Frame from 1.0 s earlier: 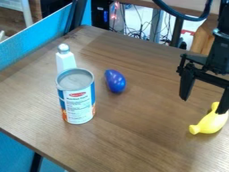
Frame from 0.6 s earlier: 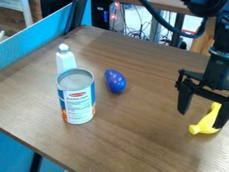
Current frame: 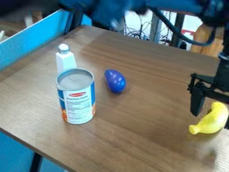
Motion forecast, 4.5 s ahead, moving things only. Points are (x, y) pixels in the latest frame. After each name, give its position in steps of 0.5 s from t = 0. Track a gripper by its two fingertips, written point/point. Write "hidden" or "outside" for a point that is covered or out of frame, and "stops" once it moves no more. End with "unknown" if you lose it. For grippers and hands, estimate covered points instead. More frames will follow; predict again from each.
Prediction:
yellow toy banana: (212, 121) (207, 118) (201, 124) (215, 114) hidden hidden hidden hidden hidden hidden
black robot gripper: (195, 115)/(227, 129) (193, 112)/(221, 125) (191, 124)/(213, 134) (205, 115)/(226, 124) outside outside outside (218, 157)/(228, 159) (182, 85)/(228, 94) (121, 54)/(156, 55)

